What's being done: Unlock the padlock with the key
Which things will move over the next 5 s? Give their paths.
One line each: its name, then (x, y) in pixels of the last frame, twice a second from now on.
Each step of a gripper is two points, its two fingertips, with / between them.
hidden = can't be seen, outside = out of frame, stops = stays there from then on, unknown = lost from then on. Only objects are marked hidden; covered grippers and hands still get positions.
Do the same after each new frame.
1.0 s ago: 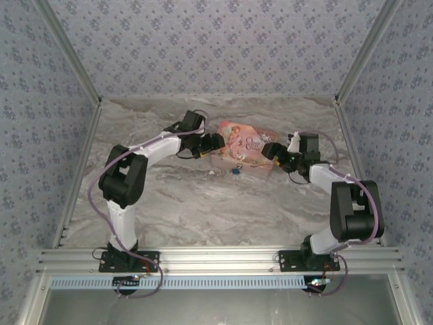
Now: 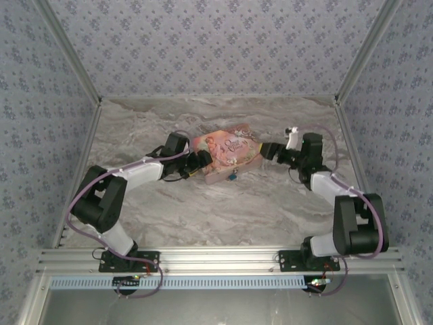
robot's right gripper: (259, 145)/(269, 147) (240, 179)/(247, 177) (233, 174)/(240, 171) (231, 173)/(236, 172) (234, 173)/(235, 173) (238, 173)/(238, 173) (248, 167)/(248, 167) (242, 171)/(247, 170) (236, 172)/(241, 171) stops

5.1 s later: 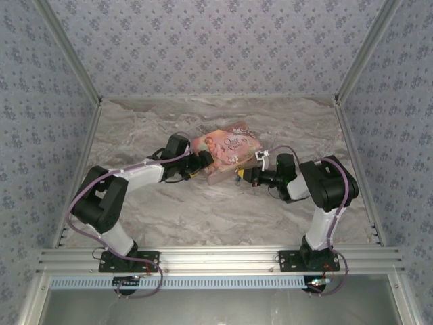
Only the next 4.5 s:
pink illustrated box: (228, 152) (228, 152) (226, 149) (222, 147) (217, 146) (210, 146) stops
small blue padlock with key: (239, 177) (239, 175) (240, 170) (242, 163) (247, 168) (243, 196) (240, 203) stops
robot's left gripper: (198, 171)/(211, 162) (198, 172)/(211, 162) (198, 171)/(211, 161) (198, 171)/(211, 161) (188, 167)/(200, 156) (171, 161)/(188, 149) (156, 155)/(173, 143) (116, 162)/(138, 150) (111, 165)/(135, 157) (118, 160)/(142, 157)
robot's right gripper: (239, 172)/(239, 172) (242, 170)/(242, 170) (242, 165)/(242, 165) (246, 157)/(246, 157) (250, 156)/(250, 156) (243, 192)/(243, 192) (238, 189)/(246, 189) (283, 156)/(306, 159) (294, 164)/(317, 168) (287, 155)/(309, 156)

